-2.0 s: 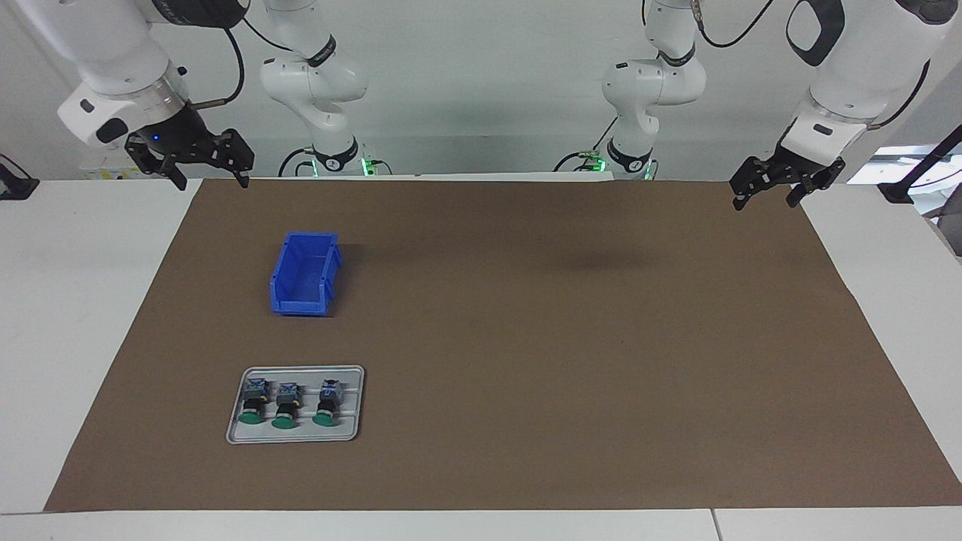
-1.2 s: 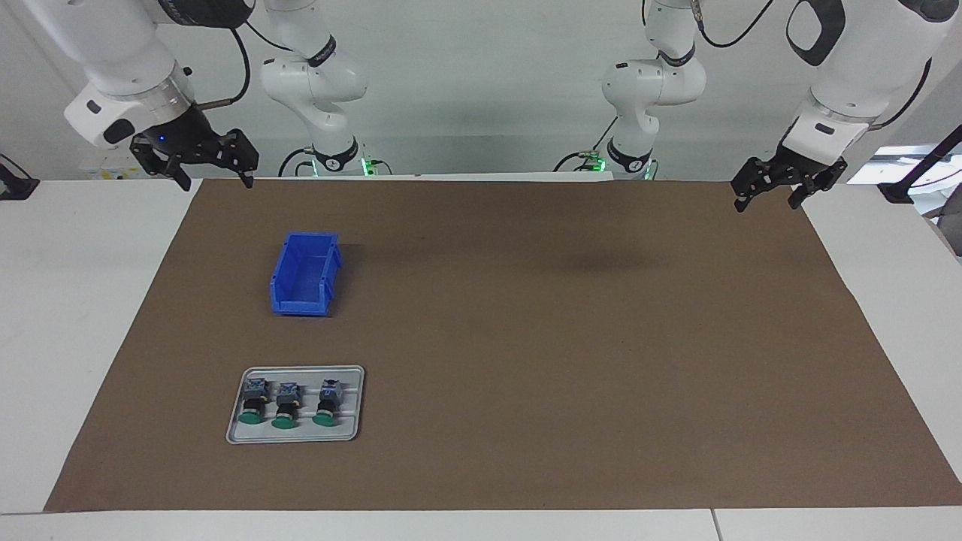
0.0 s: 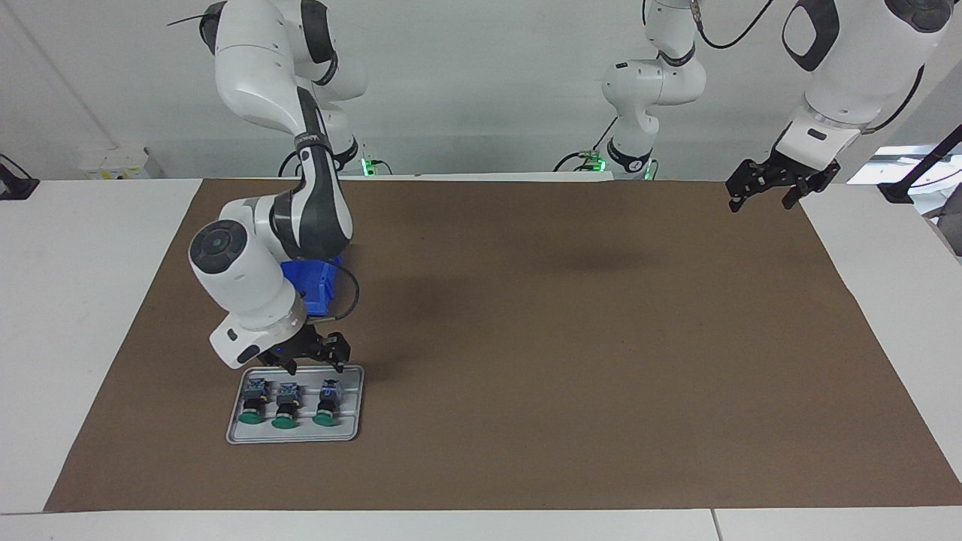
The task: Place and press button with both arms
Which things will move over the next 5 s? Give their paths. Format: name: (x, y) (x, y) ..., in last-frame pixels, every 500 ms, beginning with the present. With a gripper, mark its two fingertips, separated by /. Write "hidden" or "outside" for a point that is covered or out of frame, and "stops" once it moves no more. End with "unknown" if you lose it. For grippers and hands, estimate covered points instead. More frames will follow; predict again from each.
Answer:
green push button: (328, 401) (328, 401) (328, 401) (328, 401) (346, 381) (411, 321) (473, 287) (493, 283) (505, 282) (512, 285) (513, 286)
robot's right gripper: (295, 369)/(338, 368) (299, 394)/(340, 393) (304, 401)/(345, 400) (313, 400)/(342, 400) (326, 385)/(342, 385) (413, 310)/(428, 315) (475, 274)/(485, 284) (498, 271)/(500, 284) (506, 282)/(507, 295) (516, 283)/(516, 298) (500, 270)/(505, 304)

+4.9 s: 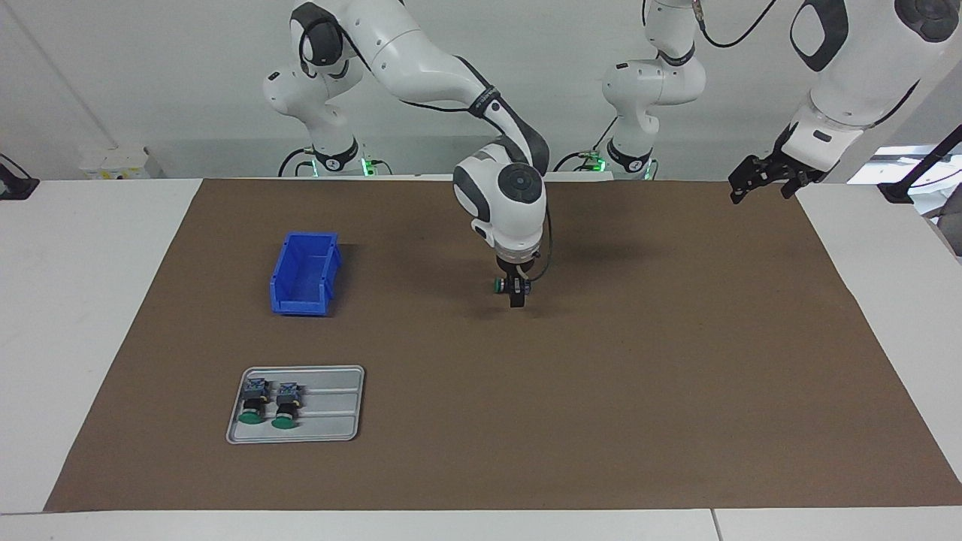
green push button: (513, 286) (513, 286) (513, 286) (513, 286) (513, 286) (513, 286) (513, 286) (513, 286) (513, 287) (522, 288) (542, 289)
robot's left gripper: (738, 198)/(785, 193) (731, 206)/(772, 191) (659, 233)/(689, 208) (589, 271)/(607, 239) (531, 286)/(539, 251) (513, 300)/(517, 266) (506, 304)/(508, 271) (503, 304)/(504, 274) (503, 298)/(504, 286) (514, 300)/(513, 288) (533, 302)/(530, 289)
robot's right gripper: (512, 273)/(514, 304) (413, 252)/(431, 289) (329, 243)/(367, 266) (238, 232)/(286, 241) (217, 215)/(265, 222) (191, 214)/(239, 217) (186, 214)/(236, 216) (185, 213)/(236, 216) (183, 213)/(234, 215) (166, 208)/(216, 213) (178, 207)/(229, 209)

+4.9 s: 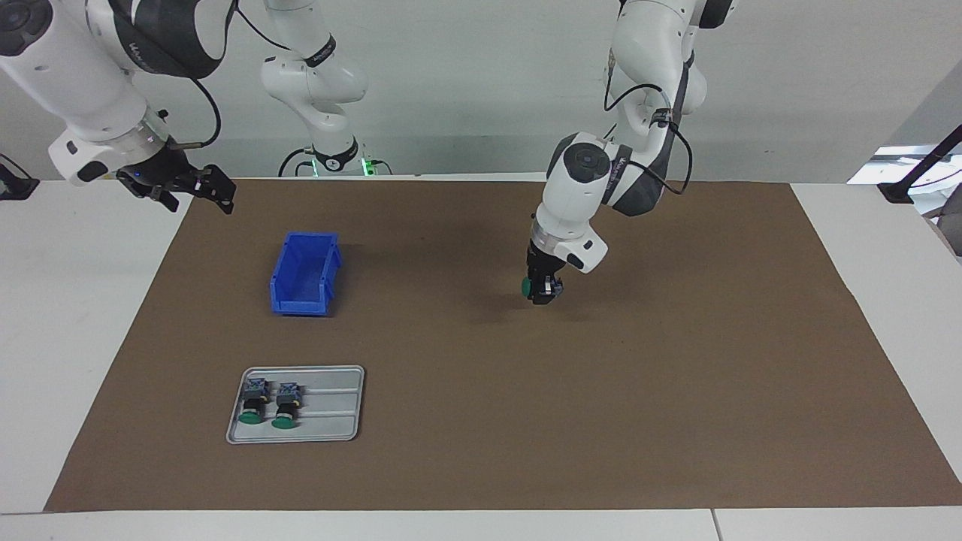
green push button: (541, 287) (548, 301) (557, 297) (562, 291) stops
robot's left gripper: (533, 300)/(531, 287) (540, 313)/(535, 300) (546, 305)/(542, 293) (556, 302)/(552, 290) (554, 299)/(551, 288) (556, 297)/(552, 287) (554, 300)/(550, 289) (553, 301)/(549, 290) (561, 305)/(555, 289) (571, 311)/(557, 280) (577, 306)/(562, 276)
robot's right gripper: (176, 207)/(227, 209) (182, 209)/(233, 207) (171, 222)/(227, 209) (178, 238)/(232, 220) (185, 233)/(241, 221) (210, 225)/(261, 220) (214, 222)/(263, 222) stops

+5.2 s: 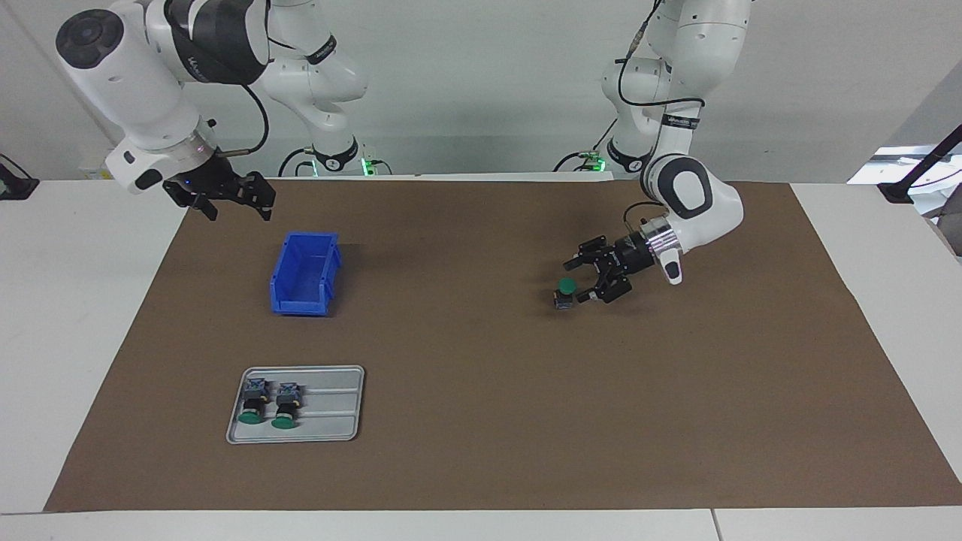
robot's left gripper: (580, 299)/(567, 270) (591, 288)/(587, 260) (607, 281)/(614, 256) (604, 275)/(625, 255) (586, 266)/(605, 259) (578, 270)/(579, 270) (573, 284)/(573, 284) (569, 284)/(569, 284) (569, 286)/(569, 286) (568, 286)/(571, 286) (580, 281)/(599, 276)

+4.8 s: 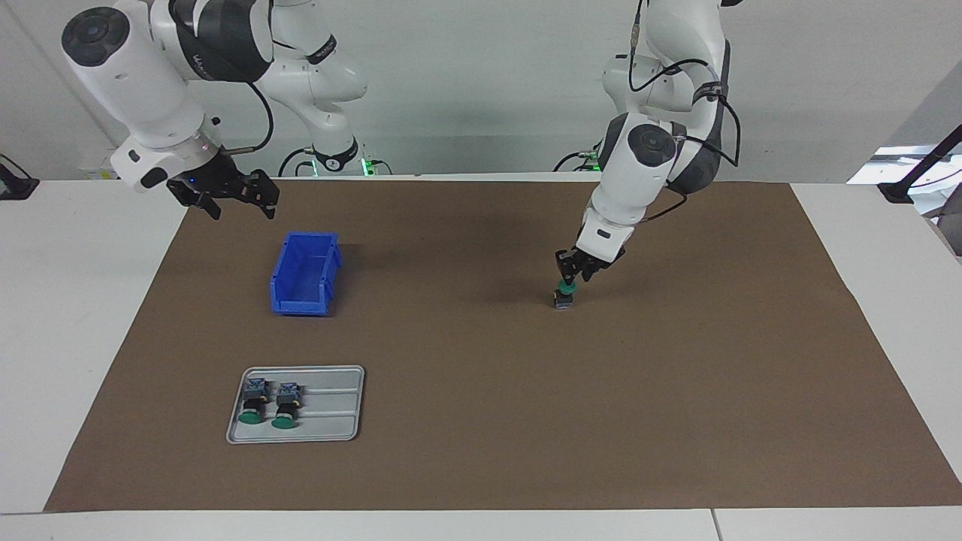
green push button: (565, 293) (565, 293) (565, 293) (565, 293) (565, 293) (566, 294) (567, 294) (475, 288) (379, 281) (300, 276) (296, 274)
robot's left gripper: (569, 282)/(583, 279) (613, 277)/(647, 265) (697, 266)/(736, 258) (729, 225)/(772, 217) (733, 210)/(777, 202) (737, 207)/(782, 198) (741, 208)/(787, 199) (744, 208)/(790, 199) (756, 210)/(802, 200) stops
robot's right gripper: (219, 215)/(269, 214) (273, 215)/(323, 210) (444, 232)/(491, 231) (546, 265)/(589, 267) (553, 291)/(594, 292) (549, 300)/(587, 300) (556, 304)/(574, 304) (524, 308)/(544, 308) (377, 287)/(398, 284) (298, 283)/(318, 279) (293, 279)/(312, 276)

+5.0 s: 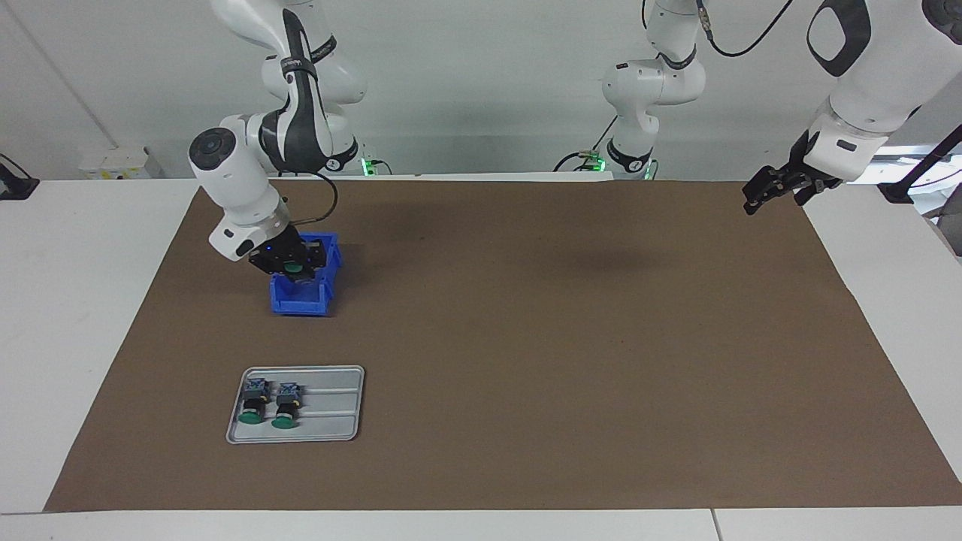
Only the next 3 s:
robot's right gripper: (293, 279)/(313, 276) (297, 280)/(316, 277) (290, 279)/(320, 275) (267, 265)/(310, 258) (226, 214)/(276, 205) (160, 193)/(218, 191) (173, 200)/(229, 197)

